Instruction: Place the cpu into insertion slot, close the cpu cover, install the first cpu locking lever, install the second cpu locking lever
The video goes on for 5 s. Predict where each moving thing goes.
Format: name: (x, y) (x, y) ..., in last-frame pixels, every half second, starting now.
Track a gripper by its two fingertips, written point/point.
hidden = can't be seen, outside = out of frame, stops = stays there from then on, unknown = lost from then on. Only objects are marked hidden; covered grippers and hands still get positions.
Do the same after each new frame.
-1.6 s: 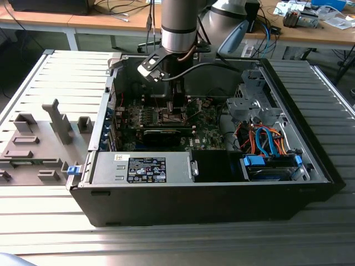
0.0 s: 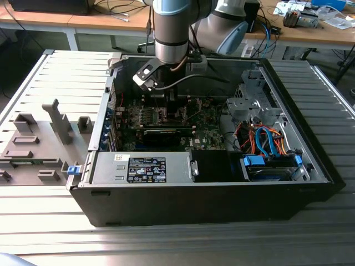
gripper: (171, 119)/(170, 109) (171, 121)/(170, 111) (171, 121)/(170, 111) (171, 121)/(170, 111) (171, 122)/(170, 111) (171, 121)/(170, 110) (171, 117)/(170, 106) (171, 114)/(171, 109) (171, 107)/(171, 107) (172, 101)/(172, 101) (172, 97)/(172, 97)

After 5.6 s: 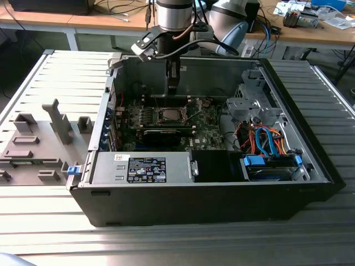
gripper: (172, 94)/(172, 94) (172, 94)/(172, 94) (173, 94)/(173, 94) (174, 94)/(174, 94) (177, 94)/(177, 94) (182, 95)/(182, 95) (186, 97)/(186, 97) (192, 98)/(192, 98) (198, 100)/(198, 100) (205, 101)/(205, 101) (209, 104)/(209, 104)

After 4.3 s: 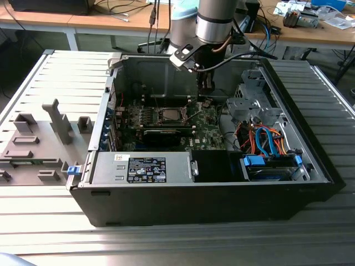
metal CPU socket cover: (192, 109) (192, 109) (192, 109) (192, 109) (192, 108) (191, 108) (190, 107) (189, 107) (187, 106) (186, 106) (184, 106)
gripper: (203, 101)/(203, 101) (209, 103)/(209, 103) (209, 106)/(209, 105) (208, 107)/(208, 107) (207, 106)/(207, 106) (202, 106)/(201, 106) (199, 106)/(199, 106) (196, 106)/(196, 106) (193, 106)/(193, 106) (192, 106)/(192, 106) (188, 106)/(188, 106)

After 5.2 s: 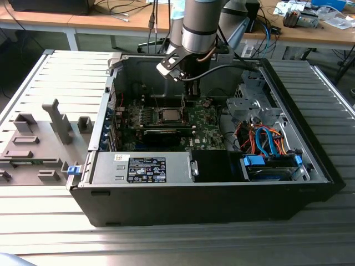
metal CPU socket cover: (183, 106) (176, 112) (172, 114) stops
gripper: (188, 106)/(188, 106) (180, 107)/(180, 106) (173, 109)/(173, 109) (171, 110)/(171, 110) (167, 112)/(167, 112) (165, 113)/(165, 113) (165, 114)/(165, 114) (165, 115)/(165, 115) (167, 115)/(167, 115) (170, 114)/(170, 114) (171, 110)/(171, 110)

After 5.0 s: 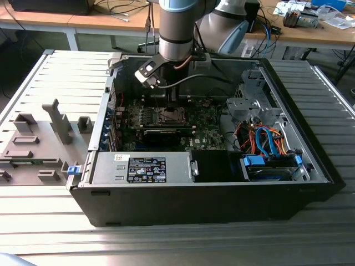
gripper: (171, 110)/(171, 110) (171, 106)/(171, 106) (172, 103)/(172, 103) stops

